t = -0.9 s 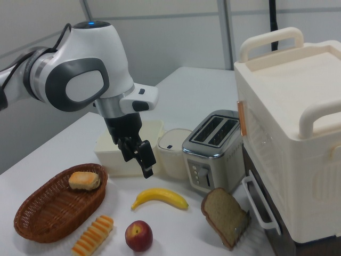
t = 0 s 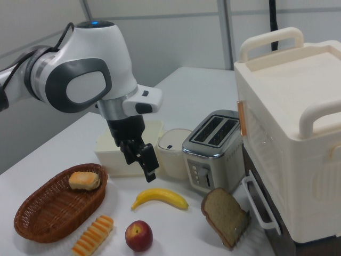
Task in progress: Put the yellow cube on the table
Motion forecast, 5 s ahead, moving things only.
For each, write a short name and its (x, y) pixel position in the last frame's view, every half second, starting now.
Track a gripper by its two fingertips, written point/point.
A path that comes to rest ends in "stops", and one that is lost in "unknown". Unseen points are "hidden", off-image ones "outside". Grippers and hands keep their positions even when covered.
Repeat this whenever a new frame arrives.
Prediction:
gripper: (151, 179)/(133, 164) (171, 200)/(156, 176) (210, 228)/(198, 197) outside/(221, 225) outside/(228, 250) outside outside outside outside outside outside

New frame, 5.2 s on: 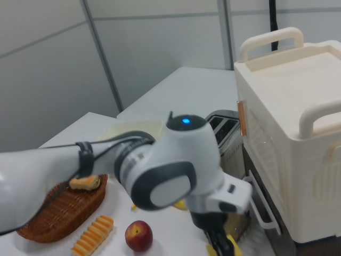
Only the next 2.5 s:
yellow cube: (225, 252) (194, 228) (190, 241) (188, 241) (185, 241) (183, 241)
gripper: outside/(218, 250) (197, 231)/(187, 220) (193, 226)/(176, 211) (194, 223)/(175, 207) (169, 180)/(151, 168) (164, 175)/(146, 161)

